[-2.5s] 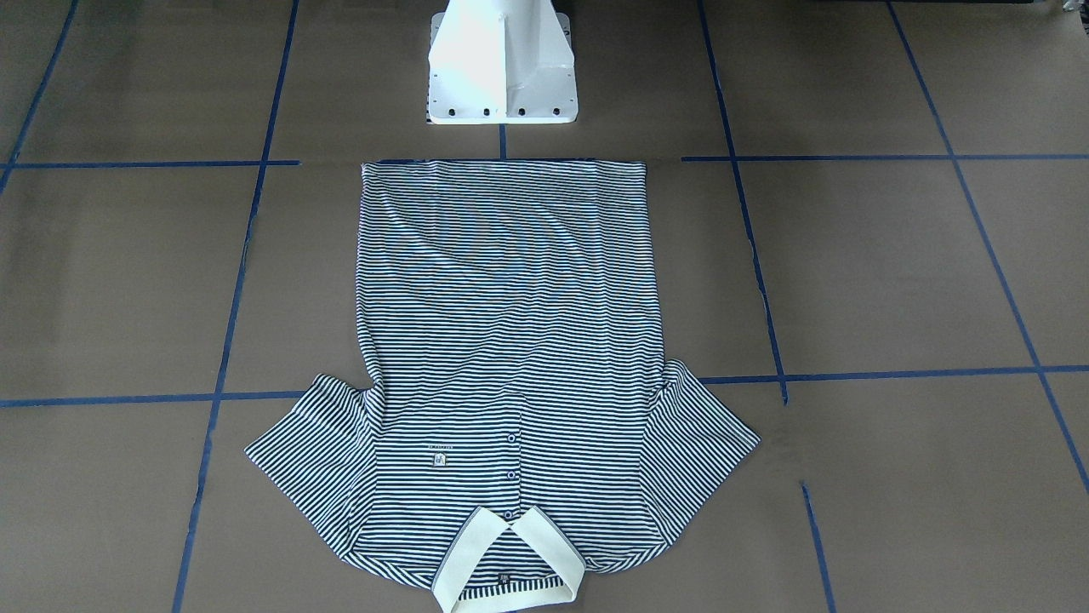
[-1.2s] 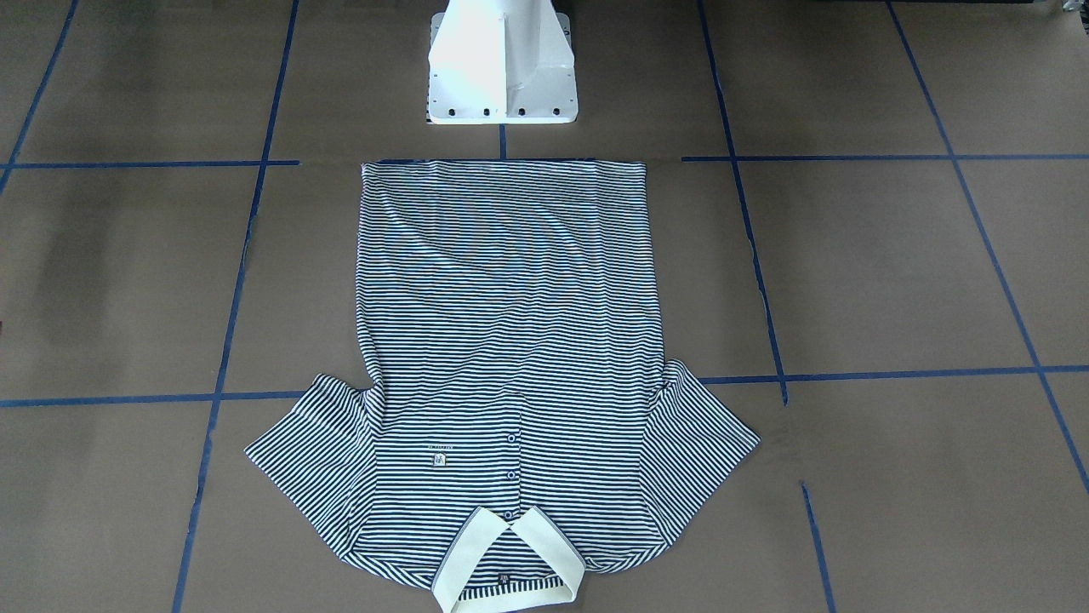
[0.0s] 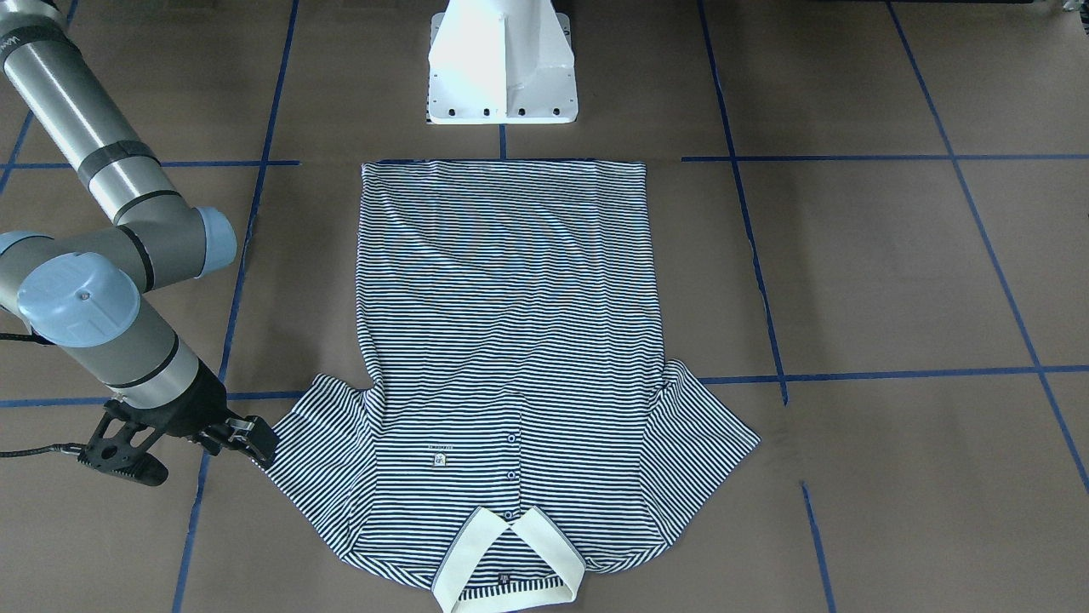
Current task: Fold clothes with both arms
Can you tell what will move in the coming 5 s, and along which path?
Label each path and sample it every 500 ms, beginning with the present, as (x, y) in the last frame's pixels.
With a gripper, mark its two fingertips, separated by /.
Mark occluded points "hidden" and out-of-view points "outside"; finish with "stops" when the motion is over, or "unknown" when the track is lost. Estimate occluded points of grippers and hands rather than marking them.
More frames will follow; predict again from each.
robot's left gripper: outside outside outside outside outside outside outside (1055, 328)/(993, 304) (863, 370)/(803, 370) (813, 437)/(756, 444) (788, 448)/(739, 453)
robot's right gripper: (272, 463)/(223, 451) (275, 457)/(232, 445) (283, 454)/(244, 444) (275, 450)/(272, 449) (332, 435)/(332, 435) (411, 462)/(410, 462) (451, 489)/(418, 481) (431, 446)/(366, 437) (350, 399)/(291, 392) (322, 381)/(265, 374) (320, 378)/(264, 372)

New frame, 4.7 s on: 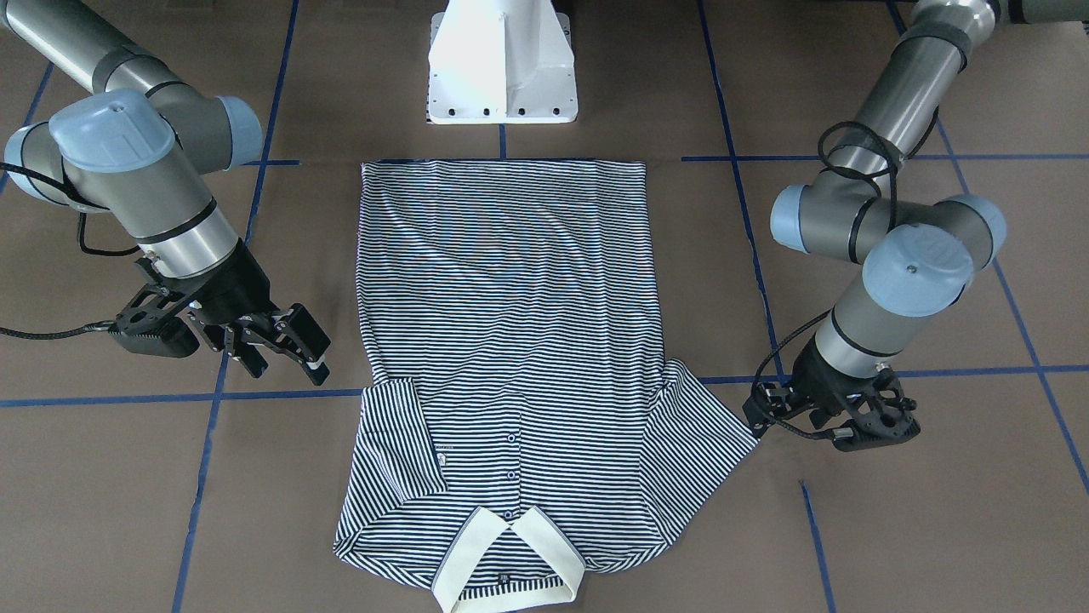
robot's left gripper: (808, 446)/(753, 452) (783, 449)/(738, 453) (762, 456)/(744, 457) (719, 452)/(719, 452) (624, 452)/(624, 452) (605, 475)/(604, 475) (596, 417)/(552, 416) (614, 377)/(563, 373) stops
robot's right gripper: (321, 380)/(264, 373) (320, 378)/(264, 372) (320, 378)/(264, 372) (321, 378)/(264, 372) (323, 378)/(266, 372) (331, 373)/(274, 368) (360, 321)/(306, 318) (420, 216)/(374, 208) (416, 182)/(379, 169) (394, 180)/(359, 165) (389, 179)/(362, 165)

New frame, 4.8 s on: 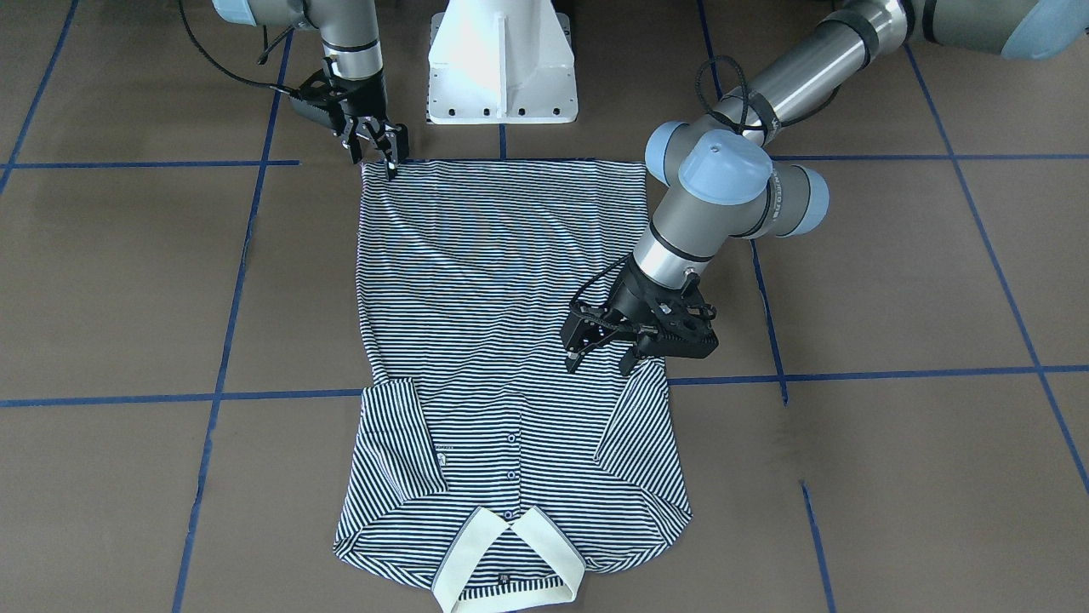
robot's left gripper: (617, 378)/(566, 373) (621, 378)/(571, 374) (619, 372)/(569, 367) (625, 269)/(580, 266) (651, 184)/(614, 187) (648, 166)/(616, 170) (646, 166)/(620, 170) (645, 166)/(618, 170) (642, 168)/(619, 171) (627, 167)/(627, 167) (618, 117)/(617, 117)
robot's right gripper: (392, 179)/(359, 164) (385, 176)/(369, 168) (381, 165)/(381, 165) (371, 154)/(370, 154) (365, 151)/(363, 150) (364, 150)/(363, 150) (364, 150)/(363, 150) (365, 150)/(364, 150) (365, 150)/(364, 149) (365, 149)/(364, 149) (367, 124)/(366, 124)

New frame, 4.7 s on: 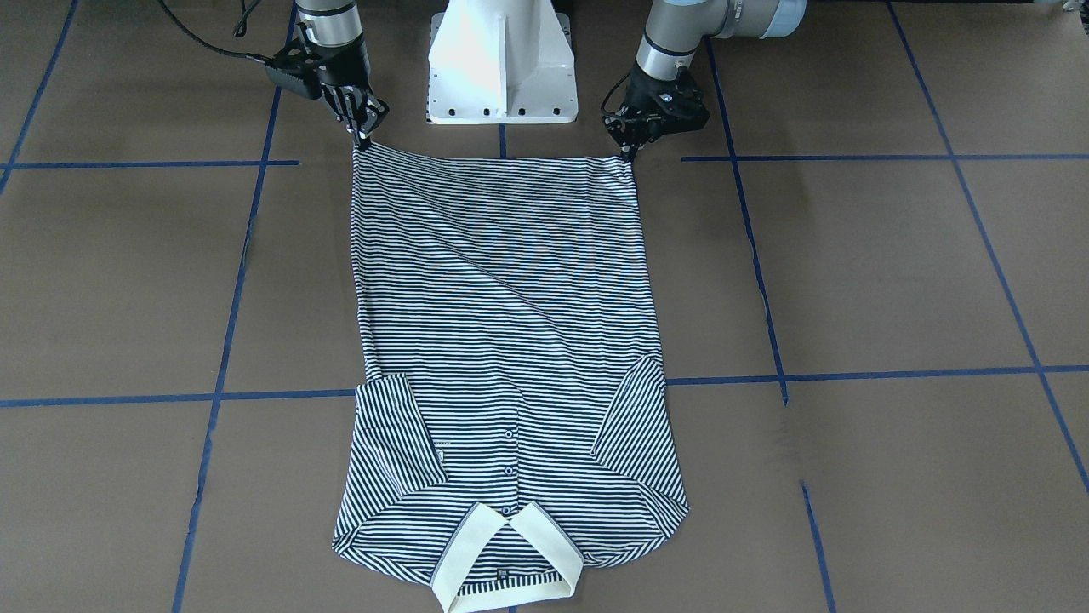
striped polo shirt: (509, 373) (506, 358) (503, 342) (504, 366) (506, 401) stops
robot's left gripper: (623, 159)/(622, 159) (617, 99)/(617, 99) (613, 121)/(613, 121) (637, 270)/(636, 270) (687, 400)/(686, 400) (693, 443)/(693, 444) (692, 458)/(690, 458) (695, 453)/(679, 456) (698, 440)/(679, 443) stops
robot's right gripper: (367, 146)/(366, 146) (364, 115)/(363, 114) (353, 138)/(352, 138) (355, 280)/(353, 279) (333, 410)/(332, 409) (340, 461)/(339, 460) (343, 465)/(340, 463) (363, 460)/(340, 449) (375, 367)/(344, 353) (369, 326)/(341, 311) (363, 310)/(334, 296)

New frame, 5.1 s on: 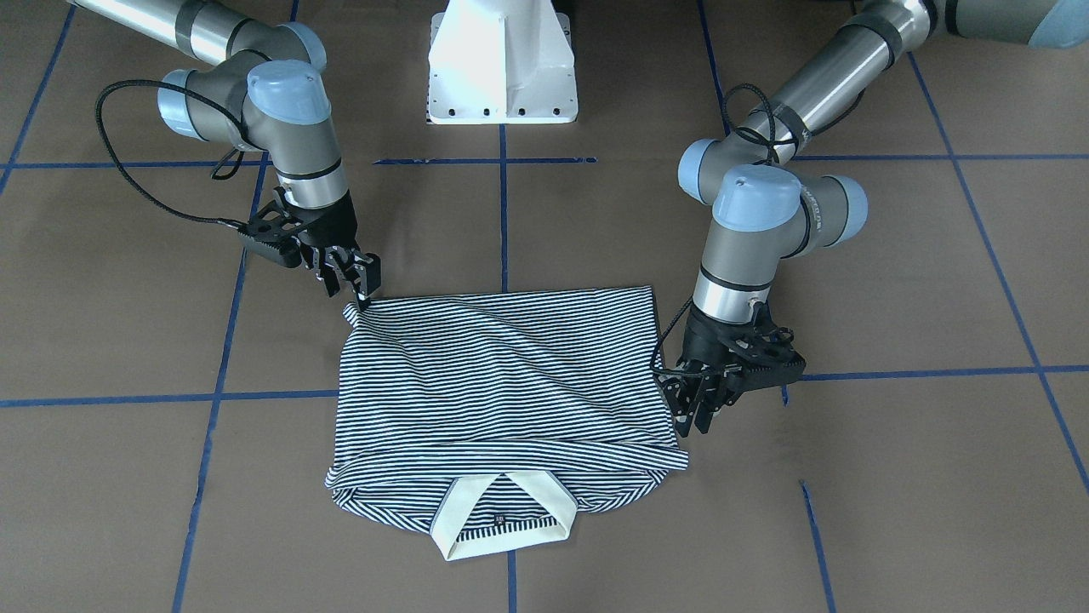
striped polo shirt: (504, 409) (504, 409) (504, 409) (503, 408) (494, 395) (465, 346) (435, 297) (415, 264) stops
robot's left gripper: (699, 437)/(680, 441) (699, 437)/(681, 440) (700, 437)/(681, 440) (700, 437)/(681, 440) (699, 437)/(680, 440) (689, 429)/(670, 432) (634, 331)/(613, 332) (601, 234)/(578, 235) (595, 226)/(572, 229) (599, 236)/(577, 240) (596, 243)/(575, 246)
robot's right gripper: (365, 309)/(336, 295) (367, 313)/(339, 300) (360, 314)/(345, 307) (350, 306)/(350, 306) (329, 238)/(329, 238) (347, 125)/(346, 125) (366, 98)/(334, 84) (347, 136)/(307, 118) (342, 149)/(300, 130) stops

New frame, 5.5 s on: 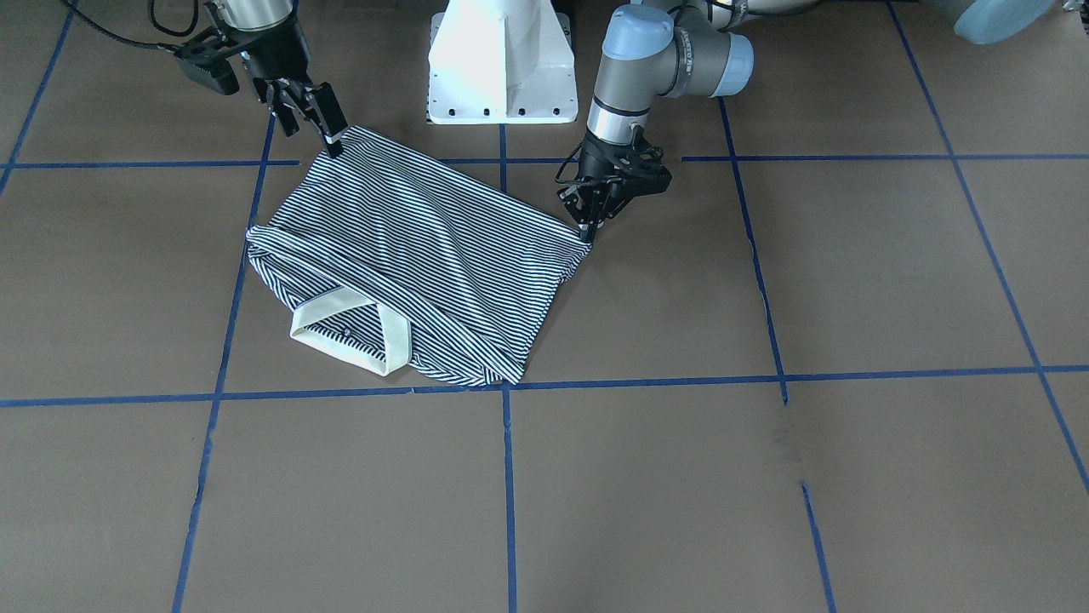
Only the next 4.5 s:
striped polo shirt: (415, 264) (477, 301) (538, 339) (565, 359) (570, 364) stops
robot's left gripper: (585, 247)/(584, 247) (645, 279)/(644, 279) (685, 408)/(684, 408) (717, 495)/(707, 496) (730, 444)/(710, 444) (724, 429)/(704, 429) (721, 427)/(701, 427) (716, 424)/(697, 424) (710, 420)/(691, 421) (708, 416)/(688, 416)
robot's right gripper: (337, 156)/(296, 136) (338, 156)/(297, 136) (338, 157)/(298, 137) (370, 169)/(329, 151) (456, 201)/(405, 190) (506, 212)/(450, 211) (510, 223)/(455, 227) (470, 228)/(415, 234) (430, 234)/(372, 241) (506, 273)/(447, 280)

